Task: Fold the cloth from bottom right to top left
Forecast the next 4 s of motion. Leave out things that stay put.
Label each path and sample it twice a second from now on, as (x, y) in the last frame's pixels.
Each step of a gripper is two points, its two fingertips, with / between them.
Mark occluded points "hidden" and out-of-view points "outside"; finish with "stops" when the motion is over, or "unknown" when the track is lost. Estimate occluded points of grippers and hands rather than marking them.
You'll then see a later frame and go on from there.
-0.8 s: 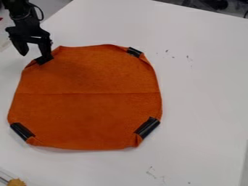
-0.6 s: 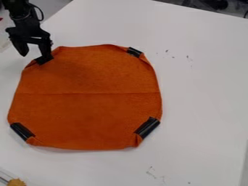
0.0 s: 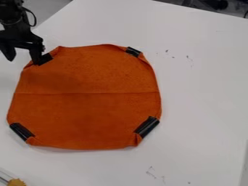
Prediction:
orange cloth with black taped corners: (86, 98) (86, 98) (86, 98) (86, 98) (85, 100) (89, 99) (92, 98) (94, 98) (95, 97)
black robot gripper: (11, 61)/(36, 63) (0, 84)/(20, 86) (0, 122)/(27, 121) (4, 131)/(30, 128) (11, 127)/(23, 125) (39, 104)/(44, 104) (58, 96)/(67, 96) (71, 94)/(86, 93) (78, 93)/(98, 92)

